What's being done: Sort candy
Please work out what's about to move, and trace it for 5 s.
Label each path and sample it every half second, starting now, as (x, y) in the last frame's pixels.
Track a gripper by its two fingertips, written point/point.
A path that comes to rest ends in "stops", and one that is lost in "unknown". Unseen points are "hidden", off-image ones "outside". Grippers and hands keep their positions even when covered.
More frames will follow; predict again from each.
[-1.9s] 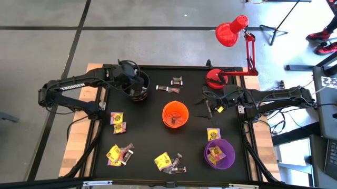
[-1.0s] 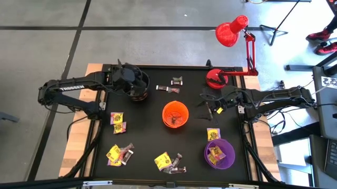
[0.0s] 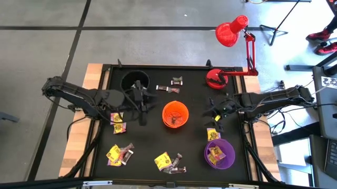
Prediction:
yellow candy packet: (213, 134) (213, 134) (213, 134) (213, 134) (213, 134) (211, 133) (211, 137) (216, 146) (220, 154) (218, 156) (216, 158)
purple bucket: (220, 154) (220, 154) (220, 154) (219, 157) (219, 162) stops
left gripper: (157, 96)/(156, 104) (165, 102)/(170, 109) (170, 103)/(172, 110) stops
right gripper: (202, 114)/(204, 125) (208, 125)/(216, 132) (209, 127)/(217, 133) (209, 131)/(217, 138) (211, 132)/(215, 136) (211, 131)/(214, 134) (213, 135)/(216, 138) (217, 143)/(219, 145) (221, 150)/(223, 153) (220, 151)/(223, 155) (219, 153)/(224, 157)

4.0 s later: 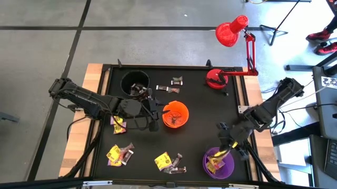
yellow candy packet: (220, 154) (218, 156) (216, 158) (214, 160) (214, 160) (213, 161) (213, 161) (214, 156) (216, 151) (219, 147) (218, 145)
purple bucket: (219, 163) (219, 163) (219, 163) (219, 163) (219, 163) (219, 163) (219, 163) (219, 158) (221, 152) (224, 146) (224, 144)
right gripper: (221, 150)/(223, 153) (220, 151)/(223, 155) (219, 153)/(224, 157) (218, 154)/(224, 159) (218, 152)/(223, 156) (218, 150)/(223, 154) (219, 148)/(222, 152) (220, 143)/(223, 147) (222, 138)/(225, 142) (223, 134)/(226, 137) (219, 132)/(224, 137)

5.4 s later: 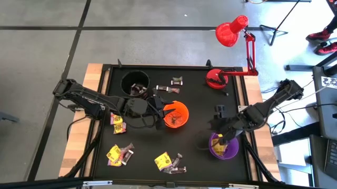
black bucket: (135, 85) (135, 85) (135, 85) (135, 85) (135, 85) (135, 85) (134, 85) (128, 84) stops
left gripper: (174, 102)/(176, 109) (174, 102)/(176, 109) (173, 94)/(174, 102) (172, 84)/(172, 92) (169, 79)/(168, 87) (165, 82)/(164, 90) (165, 83)/(165, 91) (169, 83)/(172, 90) stops
right gripper: (211, 130)/(217, 137) (203, 106)/(205, 116) (199, 98)/(200, 107) (197, 92)/(198, 99) (196, 89)/(196, 95) stops

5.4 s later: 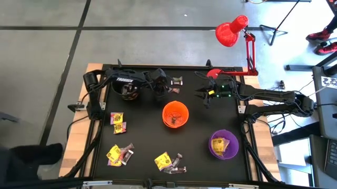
mini chocolate bar with silver ends: hidden hidden hidden hidden (160, 78) (145, 71) hidden hidden hidden hidden hidden
left gripper: (170, 83)/(171, 90) (167, 83)/(168, 90) (166, 85)/(167, 90) (165, 84)/(166, 87) (161, 76)/(162, 79) (145, 71)/(146, 74) (136, 78)/(137, 82) (145, 77)/(147, 81) (156, 74)/(159, 80) (158, 77)/(161, 82) (159, 78)/(162, 83)
right gripper: (194, 90)/(194, 96) (194, 90)/(194, 96) (194, 91)/(194, 96) (194, 91)/(194, 96) (194, 91)/(194, 96) (194, 91)/(194, 96) (194, 91)/(194, 96) (190, 89)/(190, 94) (184, 86)/(186, 93) (177, 86)/(179, 92) (174, 87)/(176, 93)

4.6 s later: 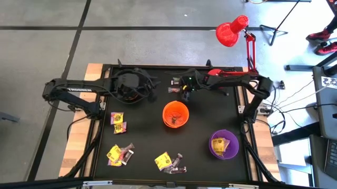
pinkish-brown wrapped candy: (174, 90) (174, 90) (174, 90) (175, 89) (178, 87) (181, 93) (189, 120) (204, 126) (216, 123) (199, 112) (183, 112)
left gripper: (158, 77)/(161, 82) (159, 78)/(162, 83) (160, 79)/(162, 84) (160, 79)/(163, 84) (160, 81)/(163, 85) (160, 83)/(163, 89) (161, 88)/(162, 94) (163, 91)/(164, 97) (164, 93)/(166, 99) stops
right gripper: (175, 86)/(177, 92) (175, 87)/(176, 93) (176, 88)/(176, 92) (177, 88)/(177, 90) (179, 86)/(180, 88) (183, 91)/(184, 93) (192, 117)/(193, 119) (206, 123)/(208, 125) (217, 121)/(219, 123) (201, 111)/(201, 113) (188, 107)/(189, 111)

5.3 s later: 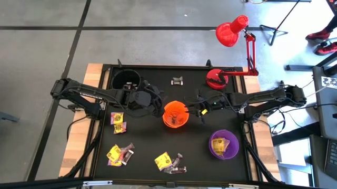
left gripper: (165, 91)/(168, 97) (165, 91)/(168, 96) (164, 89)/(168, 94) (164, 89)/(168, 94) (164, 89)/(167, 94) (164, 90)/(167, 95) (164, 90)/(168, 96) (164, 91)/(168, 97) (164, 94)/(167, 99) (164, 97)/(167, 102) (164, 98)/(166, 104)
right gripper: (184, 107)/(185, 112) (188, 94)/(188, 101) (187, 75)/(188, 82) (179, 77)/(181, 85) (177, 78)/(181, 85) (176, 77)/(180, 84) (179, 77)/(182, 83) (181, 77)/(184, 82) (179, 76)/(182, 81) (177, 76)/(180, 81) (176, 76)/(179, 80)

